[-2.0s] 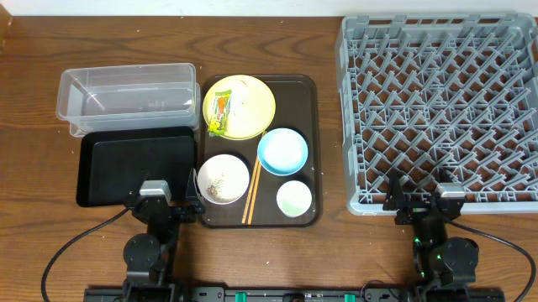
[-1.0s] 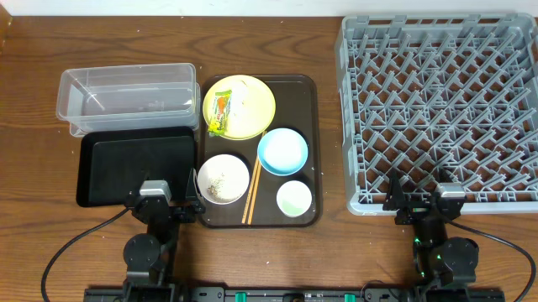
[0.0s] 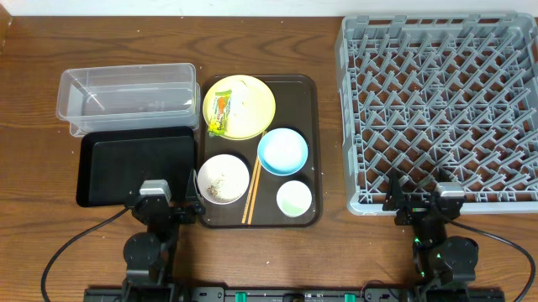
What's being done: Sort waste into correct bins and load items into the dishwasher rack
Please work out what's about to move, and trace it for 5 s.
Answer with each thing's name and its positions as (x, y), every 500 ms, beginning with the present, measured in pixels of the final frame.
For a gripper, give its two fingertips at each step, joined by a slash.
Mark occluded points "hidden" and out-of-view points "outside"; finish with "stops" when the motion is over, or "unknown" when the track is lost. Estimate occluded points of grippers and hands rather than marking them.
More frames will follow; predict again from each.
green and yellow snack wrapper: (220, 113) (220, 113) (220, 113) (220, 113) hidden hidden hidden hidden (141, 106) stops
robot's left gripper: (149, 174)/(193, 173) (153, 162)/(196, 160) (164, 146)/(206, 144) (185, 89)/(225, 92) (214, 107)/(245, 115) (222, 120)/(224, 120) (213, 92)/(214, 92) (144, 86)/(145, 85) (166, 82)/(183, 72) (218, 83)/(247, 92) (225, 107)/(246, 113)
robot's right gripper: (393, 172)/(437, 172) (395, 165)/(441, 166) (393, 152)/(440, 155) stops

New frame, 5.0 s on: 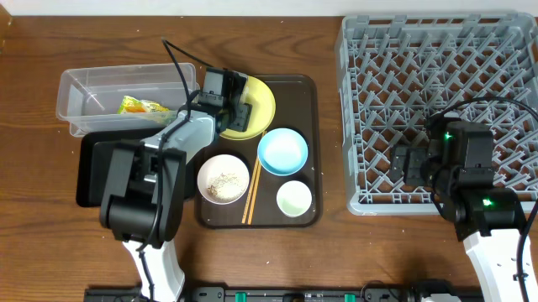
crumpled white tissue: (238, 98) (240, 95) hidden hidden hidden (159, 98) stops
white bowl: (223, 179) (223, 179) (223, 179) (223, 179) (223, 179) (223, 179) (221, 176) (218, 169) (194, 161) (167, 154) (166, 149)
leftover rice: (224, 185) (224, 185) (224, 185) (224, 185) (224, 185) (224, 185) (222, 183) (219, 176) (191, 171) (160, 169) (158, 177)
robot's left gripper: (225, 107)/(246, 113) (234, 102)/(236, 102) (168, 85)/(169, 84) (153, 97)/(172, 87) (206, 145)/(230, 141) (234, 169)/(252, 168) (247, 178)/(249, 178) (246, 164)/(247, 164) (201, 146)/(202, 146) (166, 139)/(166, 138) (155, 135)/(155, 134)

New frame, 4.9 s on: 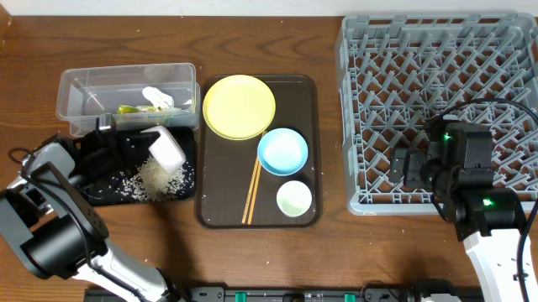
white bowl: (166, 149) (166, 146) (164, 150) (167, 148) (176, 148) (206, 163) (222, 170) (220, 174) stops
robot's left gripper: (156, 136)/(156, 136) (154, 134)/(154, 133) (155, 138)/(155, 137) (153, 132)/(153, 132) (176, 137)/(176, 136) (231, 160)/(232, 160) (246, 176)/(248, 177) (236, 182)/(253, 185) (228, 155)/(253, 161) (243, 153)/(267, 159) (264, 188)/(285, 198)

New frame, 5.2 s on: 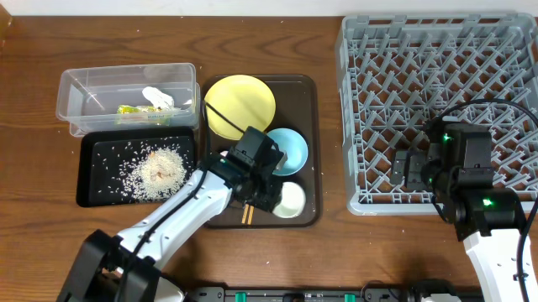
pale green cup: (288, 200) (284, 204) (276, 118) (296, 129) (303, 136) (302, 136) (302, 134) (321, 121) (367, 113) (428, 133) (463, 155)
robot's left gripper: (269, 195)/(283, 201) (275, 201)/(276, 201) (266, 116)/(267, 116) (293, 138)/(293, 137) (296, 141)/(297, 141) (296, 141)/(297, 141) (295, 142)/(298, 139) (271, 123)/(274, 120) (253, 131)/(263, 125) (209, 150)/(228, 147) (194, 148)/(216, 145)
robot's right gripper: (394, 156)/(440, 159) (394, 155)/(440, 158) (358, 141)/(395, 132) (318, 153)/(334, 131) (311, 151)/(316, 127) (312, 148)/(315, 131) (312, 146)/(315, 131) (330, 127)/(339, 117) (368, 121)/(386, 118) (443, 139)/(469, 144) (459, 152)/(484, 160)

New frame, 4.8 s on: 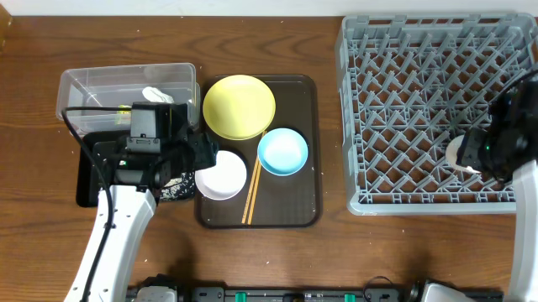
pale green cup: (465, 154) (460, 157) (450, 160) (447, 161) (447, 161) (447, 161) (447, 161) (447, 161) (447, 161) hidden hidden
light blue bowl: (282, 152) (282, 152) (282, 152) (282, 152) (282, 152) (282, 152) (284, 153) (294, 135) (334, 50) (370, 37) (390, 32)
robot's left gripper: (196, 148)/(217, 145) (194, 148)/(215, 145) (194, 150)/(215, 147) (183, 164)/(207, 159) (173, 168)/(200, 162) stops
robot's right gripper: (462, 153)/(489, 161) (451, 156)/(477, 164) (431, 148)/(463, 160) (397, 112)/(426, 116) (303, 119)/(327, 109) (298, 143)/(307, 141) (306, 147)/(307, 147) (309, 143)/(309, 143) (380, 35)/(380, 35) (424, 18)/(424, 18) (413, 33)/(413, 33)

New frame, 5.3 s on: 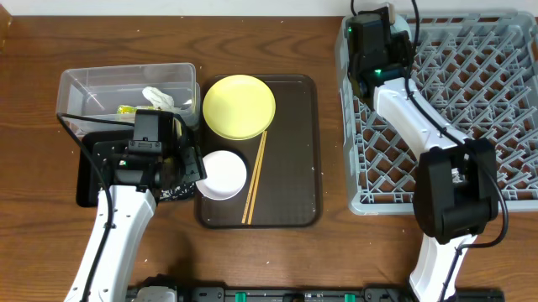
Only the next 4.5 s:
light blue bowl: (387, 35) (373, 42) (356, 50) (353, 53) (353, 54) (352, 55) (362, 52) (381, 46) (394, 44) (394, 44)
robot's right gripper: (403, 42)/(403, 42) (397, 64)/(397, 64) (367, 83)/(367, 83) (363, 82)/(365, 82) (330, 77)/(346, 72) (306, 83)/(319, 78) (331, 72)/(345, 68) (388, 68)/(404, 67) (399, 78)/(419, 81) (427, 44)/(447, 58)

